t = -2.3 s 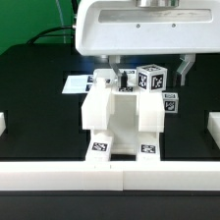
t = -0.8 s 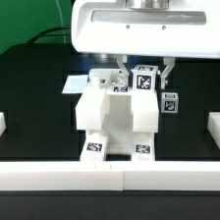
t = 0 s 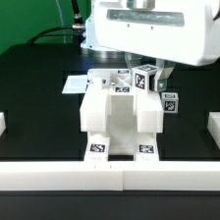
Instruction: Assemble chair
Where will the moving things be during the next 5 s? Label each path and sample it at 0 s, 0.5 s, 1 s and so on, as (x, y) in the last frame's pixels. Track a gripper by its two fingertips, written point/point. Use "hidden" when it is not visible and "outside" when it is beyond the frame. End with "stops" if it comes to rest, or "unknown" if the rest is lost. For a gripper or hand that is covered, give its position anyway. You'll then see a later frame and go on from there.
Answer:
white chair assembly: (122, 114) (122, 114) (122, 114) (122, 114) (122, 114) (120, 114) (118, 114) (116, 112) (115, 111) stops
white cube nut with tags: (146, 79) (148, 79) (148, 79) (148, 79) (148, 79) (147, 79) (145, 79) (143, 79) (140, 79) stops
gripper: (141, 85)/(155, 89) (136, 83)/(163, 91) (129, 83)/(171, 90) (125, 86)/(171, 89) (123, 88)/(168, 87) (124, 89)/(162, 86) (135, 88)/(152, 86) (132, 87)/(151, 87) (130, 87)/(149, 88) (122, 86)/(158, 89) (114, 85)/(161, 87)

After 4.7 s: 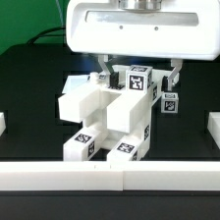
white chair assembly: (115, 110) (115, 110) (115, 110) (115, 110) (121, 109) (126, 108) stops
gripper: (117, 86)/(162, 89) (113, 86)/(160, 86) (122, 86)/(151, 86) (127, 86)/(147, 87) (128, 85)/(144, 88) (130, 84)/(143, 88) (123, 77)/(156, 85) (130, 64)/(170, 67) (140, 61)/(182, 63) (164, 54)/(205, 53) (177, 48)/(216, 46)

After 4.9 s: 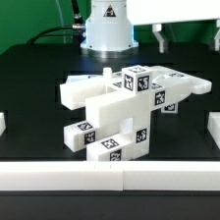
white cube nut with tags: (137, 80) (137, 80) (137, 80) (137, 80) (136, 80) (134, 82) (132, 82) stops
gripper: (174, 50)/(213, 49) (171, 54)/(207, 53) (159, 60)/(194, 59) (149, 64)/(184, 65) (149, 77)/(185, 79) (155, 82)/(194, 83) (156, 80)/(193, 81) (158, 81)/(194, 82) (155, 87)/(190, 89) (152, 98)/(186, 101) (150, 104)/(184, 107)

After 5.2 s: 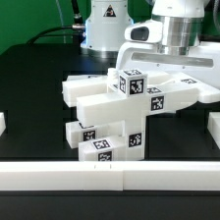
white cube nut with tags: (168, 103) (166, 103) (164, 83) (161, 66) (159, 60) (148, 56) (127, 46) (117, 43) (109, 47) (110, 50) (109, 59)
gripper: (154, 104)/(180, 107) (160, 105)/(174, 107) (160, 91)/(176, 92) (152, 63)/(168, 63) (149, 64)/(165, 64) (135, 59)/(152, 59) (116, 50)/(134, 49) (109, 47)/(127, 46) (100, 52)/(119, 51) (101, 57)/(121, 57) (98, 64)/(118, 64)

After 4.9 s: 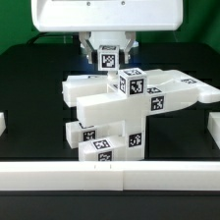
white cube nut with tags: (108, 58) (110, 60) (110, 61) (110, 62) (109, 63) (108, 65) (108, 65) (108, 65) (108, 65) (110, 65) (111, 66)
gripper: (99, 63)/(118, 63) (100, 66)/(119, 66) (100, 67)/(119, 67) (101, 66)/(121, 66) (100, 68)/(119, 68) (98, 70)/(117, 71) (98, 71)/(117, 71) (98, 71)/(117, 71) (99, 70)/(116, 72) (101, 70)/(115, 73) (98, 69)/(122, 74)

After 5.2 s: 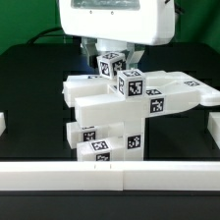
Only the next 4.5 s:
gripper: (97, 68)/(127, 74) (93, 68)/(134, 71) (93, 68)/(135, 69) (94, 68)/(136, 68) (95, 67)/(138, 67) (94, 70)/(136, 65) (91, 72)/(128, 63) (101, 69)/(117, 66) (100, 69)/(119, 67) (99, 67)/(116, 69)

